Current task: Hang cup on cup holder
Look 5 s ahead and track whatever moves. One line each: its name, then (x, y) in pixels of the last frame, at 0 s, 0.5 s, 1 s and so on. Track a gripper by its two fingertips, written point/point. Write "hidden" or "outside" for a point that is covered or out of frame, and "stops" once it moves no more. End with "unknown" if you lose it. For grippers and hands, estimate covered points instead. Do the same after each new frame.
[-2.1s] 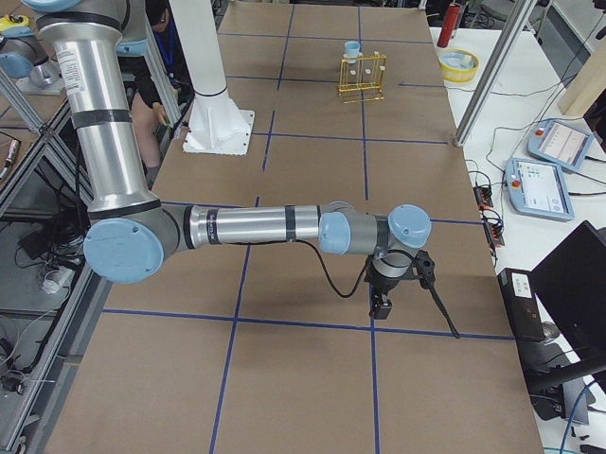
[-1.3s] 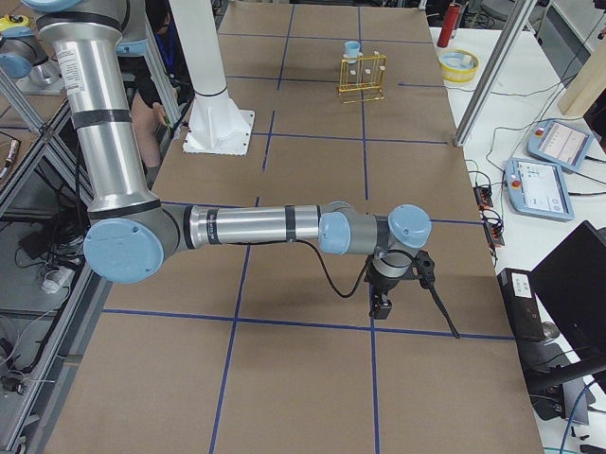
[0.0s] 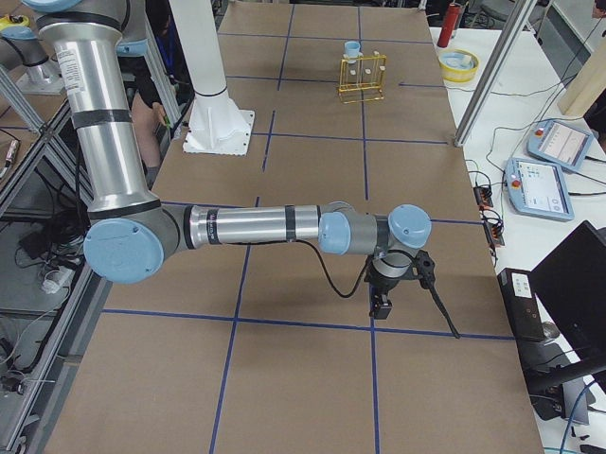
robot's left gripper: outside outside outside/(353, 0) (360, 5)/(361, 13) (358, 12)/(359, 20) (352, 17)/(352, 25) (349, 18)/(349, 26) (344, 24)/(345, 32) (339, 34)/(339, 42) (336, 42)/(336, 51) (335, 49)/(334, 58)

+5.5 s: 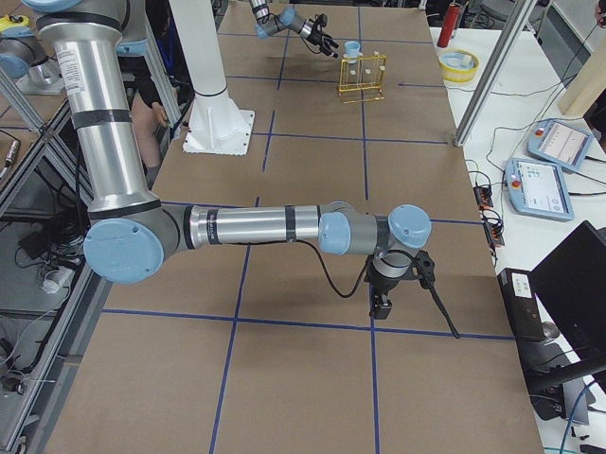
light blue cup: (352, 50) (352, 50) (352, 50) (353, 50) (353, 49) (354, 49) (354, 49) (358, 42) (362, 32) (362, 20) (361, 11)
robot's left gripper: (337, 50)/(336, 59) (343, 51)/(343, 60) (348, 53)/(349, 61) (351, 54)/(352, 63) (352, 55)/(353, 64) (353, 57)/(354, 65) (353, 58)/(354, 64) (360, 50)/(359, 58) (365, 35)/(362, 45) (365, 23)/(361, 36) (369, 8)/(364, 23)

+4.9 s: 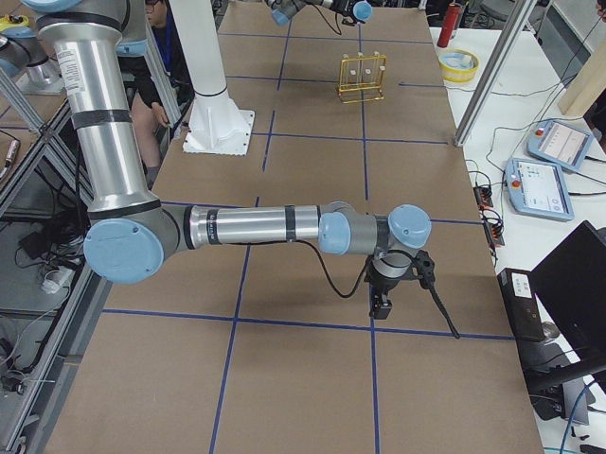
light blue cup: (362, 11) (356, 10) (351, 8) (346, 7) (344, 13) (341, 21) (339, 28) (340, 34) (341, 37) (342, 41) (343, 44)
robot's left gripper: (369, 11)/(364, 25) (365, 2)/(361, 17) outside/(355, 7) outside/(351, 3) (347, 7)/(345, 13) (345, 16)/(344, 21) (346, 22)/(345, 26) (347, 28)/(346, 32) (348, 33)/(347, 37) (348, 36)/(347, 39) (349, 39)/(348, 42)

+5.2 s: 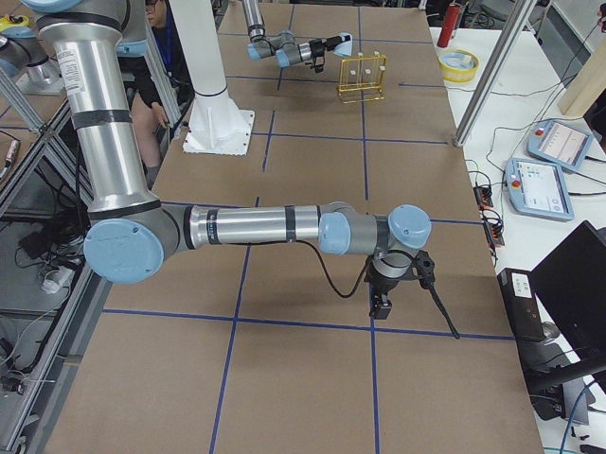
light blue cup: (343, 45) (344, 51) (345, 56) (346, 61) stops
robot's left gripper: (349, 40)/(348, 43) (350, 43)/(348, 46) (350, 45)/(349, 47) (348, 44)/(347, 48) (349, 42)/(347, 46) (345, 25)/(345, 34) (342, 15)/(342, 33) (340, 15)/(341, 36) (339, 25)/(337, 39) (341, 29)/(337, 39) (345, 21)/(341, 30)

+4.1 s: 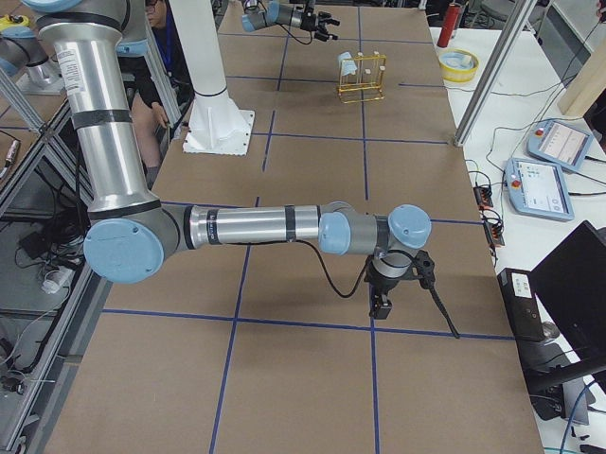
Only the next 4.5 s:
robot's left gripper: (339, 27)/(337, 40) (341, 28)/(337, 38) (345, 21)/(341, 30) (339, 27)/(334, 34) (331, 24)/(329, 30) (341, 7)/(338, 15) outside/(339, 5) stops

